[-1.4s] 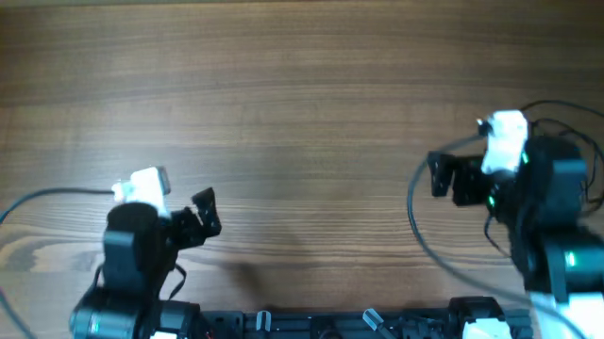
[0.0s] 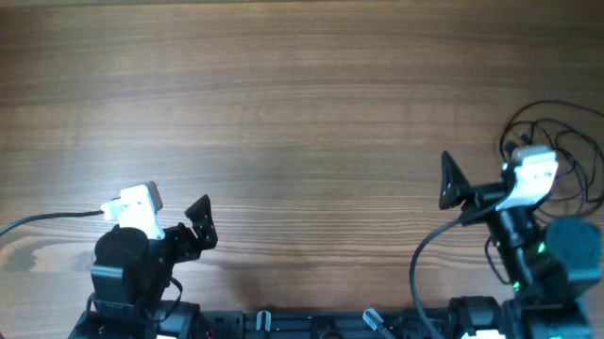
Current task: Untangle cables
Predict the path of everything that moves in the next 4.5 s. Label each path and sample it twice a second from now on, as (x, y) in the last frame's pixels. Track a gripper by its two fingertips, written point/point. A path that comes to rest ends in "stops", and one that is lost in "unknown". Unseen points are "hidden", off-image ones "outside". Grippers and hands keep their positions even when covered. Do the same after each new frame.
robot's left gripper: (155, 208)/(206, 197) (155, 208)/(206, 197) (155, 208)/(206, 197) (155, 208)/(206, 197) (155, 208)/(206, 197) (156, 212)/(207, 202) (151, 180)/(198, 174) (165, 178)/(213, 178) stops
robot's right gripper: (445, 153)/(506, 143) (437, 169)/(498, 154) (417, 179)/(469, 166) stops

